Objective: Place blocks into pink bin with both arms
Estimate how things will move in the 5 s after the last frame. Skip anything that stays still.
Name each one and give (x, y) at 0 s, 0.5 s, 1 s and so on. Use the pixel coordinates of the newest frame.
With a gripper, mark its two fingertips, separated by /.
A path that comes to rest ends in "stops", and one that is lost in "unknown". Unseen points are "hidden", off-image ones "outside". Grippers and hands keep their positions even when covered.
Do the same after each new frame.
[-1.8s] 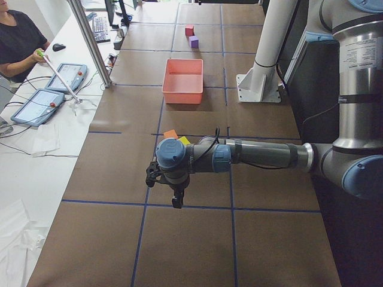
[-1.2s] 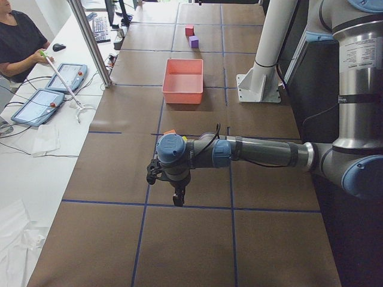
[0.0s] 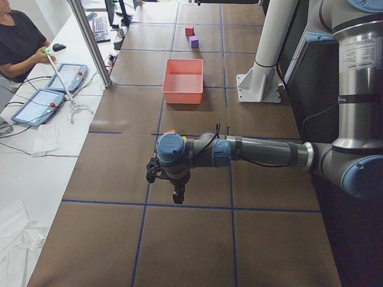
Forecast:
yellow block: (183, 145) (183, 145) (183, 145) (183, 145) (183, 145) (183, 145) (183, 145) (184, 123) (184, 101) (185, 80) (187, 84)
robot's left gripper: (181, 198)/(184, 177) (170, 173)/(173, 154) (168, 158)/(176, 142) (174, 151)/(186, 140) (176, 145)/(189, 137) (177, 147)/(190, 139) (180, 149)/(192, 142) (185, 140)/(193, 134) (184, 108)/(189, 101) (186, 84)/(188, 76) (189, 84)/(190, 77)
robot's right gripper: (200, 6)/(199, 1) (200, 7)/(198, 2) (200, 8)/(199, 4) (201, 9)/(199, 4) (201, 9)/(199, 4) (201, 9)/(199, 4) (201, 9)/(199, 5) (200, 14)/(197, 10) (196, 23)/(194, 19) (196, 33)/(193, 28) (196, 40)/(193, 35)

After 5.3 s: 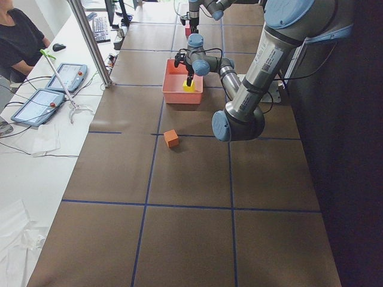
orange block: (171, 138) (171, 138) (171, 138) (171, 138) (171, 138) (171, 138) (171, 138) (172, 138) (172, 139) (172, 136) (173, 123)
purple block: hidden hidden hidden (191, 38) (189, 53) (187, 67) (187, 72) stops
robot's left gripper: (189, 86)/(191, 77) (189, 84)/(192, 73) (186, 94)/(191, 83) (175, 117)/(184, 107) (160, 130)/(173, 122) (157, 136)/(171, 128) (160, 139)/(174, 132) (163, 139)/(176, 132) (167, 140)/(181, 131) (166, 141)/(179, 135) (169, 129)/(176, 123)
robot's right gripper: (197, 42)/(194, 37) (198, 46)/(195, 41) (196, 41)/(194, 37) (193, 42)/(192, 38) (194, 61)/(194, 57) (194, 71)/(195, 65) (195, 66)/(195, 60) (193, 63)/(194, 57) (192, 58)/(193, 52) (191, 44)/(191, 38) (190, 30)/(188, 24)

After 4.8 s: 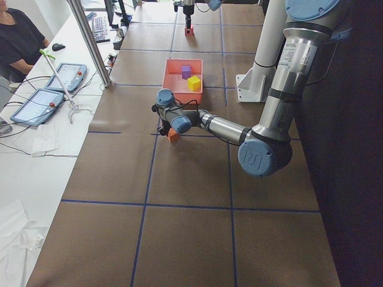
orange block: (172, 134) (173, 101) (174, 80) (174, 82) stops
red block: (189, 30) (189, 30) (189, 30) (189, 30) (189, 30) (189, 30) (189, 30) (189, 30) (188, 34) (187, 38) (189, 46)
robot's left gripper: (168, 136)/(177, 131) (169, 103)/(175, 97) (177, 78)/(181, 70) (182, 81)/(186, 72) (181, 82)/(187, 71) (182, 82)/(187, 70) (182, 82)/(188, 71) (181, 76)/(187, 64) (176, 80)/(183, 67) (173, 103)/(183, 93) (171, 123)/(183, 113)
robot's right gripper: (190, 35)/(189, 29) (190, 21)/(187, 16) (190, 18)/(186, 13) (192, 20)/(189, 15) (190, 23)/(190, 17) (189, 28)/(190, 22) (189, 30)/(191, 24) (191, 32)/(192, 27) (190, 32)/(190, 28) (186, 30)/(187, 28) (190, 48)/(192, 46)

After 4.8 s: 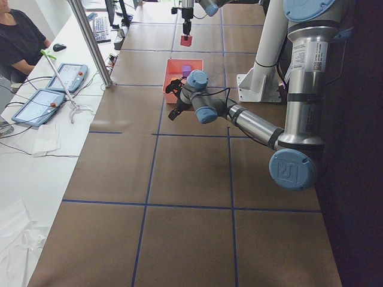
red block: (186, 41) (194, 56) (195, 67) (195, 74) stops
robot's left gripper: (172, 118)/(183, 109) (170, 126)/(182, 116) (170, 128)/(182, 117) (171, 136)/(183, 127) (169, 171)/(183, 160) (163, 194)/(174, 177) (161, 186)/(168, 166) (177, 184)/(183, 163) (187, 191)/(191, 170) (188, 195)/(192, 174) (188, 201)/(192, 180)
robot's right gripper: (187, 41)/(189, 39) (195, 57)/(197, 55) (199, 63)/(200, 60) (196, 57)/(199, 54) (191, 37)/(194, 33) (196, 23)/(196, 19) (200, 15)/(198, 11) (202, 9)/(200, 5) (204, 5)/(201, 1) stops

